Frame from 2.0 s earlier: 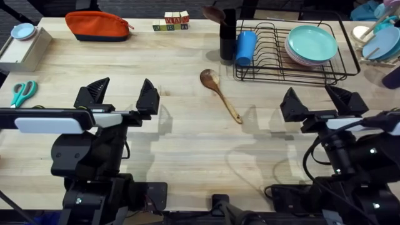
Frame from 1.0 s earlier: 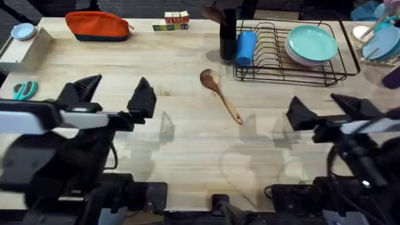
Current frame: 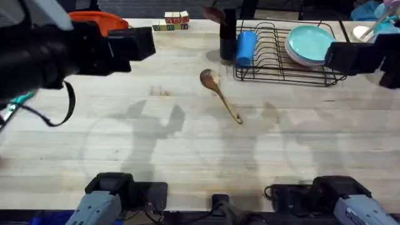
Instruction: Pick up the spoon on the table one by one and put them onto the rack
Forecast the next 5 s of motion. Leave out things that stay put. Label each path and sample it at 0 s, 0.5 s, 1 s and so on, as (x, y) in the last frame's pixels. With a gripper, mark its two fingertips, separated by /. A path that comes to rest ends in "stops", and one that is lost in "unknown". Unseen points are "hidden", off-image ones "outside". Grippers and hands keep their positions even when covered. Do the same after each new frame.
robot's left gripper: (101, 38)/(144, 37) (107, 45)/(148, 42) (157, 60)/(190, 50) (191, 66)/(224, 55) (206, 84)/(238, 75) (208, 95)/(237, 89) (208, 96)/(235, 90) (205, 89)/(233, 84) (205, 93)/(232, 88) (207, 100)/(233, 98) (207, 100)/(233, 97)

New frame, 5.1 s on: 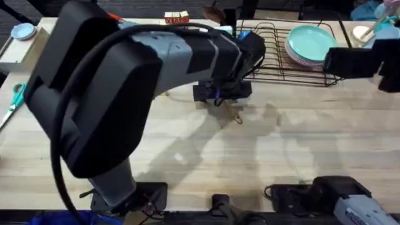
wooden spoon: (220, 94) (219, 95) (218, 96) (217, 95) (215, 91) (222, 70) (228, 48) (229, 22) hidden hidden hidden
robot's left gripper: (207, 100)/(233, 97) (215, 98)/(222, 97) (220, 97)/(220, 97) (219, 98)/(219, 98) (215, 96)/(215, 96) (217, 78)/(217, 78) (233, 27)/(233, 27) outside outside outside outside

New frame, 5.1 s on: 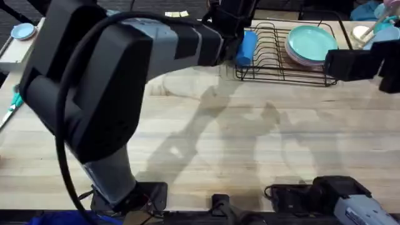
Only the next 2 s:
robot's left gripper: outside (231, 11)/(231, 11) (230, 22)/(230, 22) (223, 23)/(235, 24) (219, 11)/(238, 15)

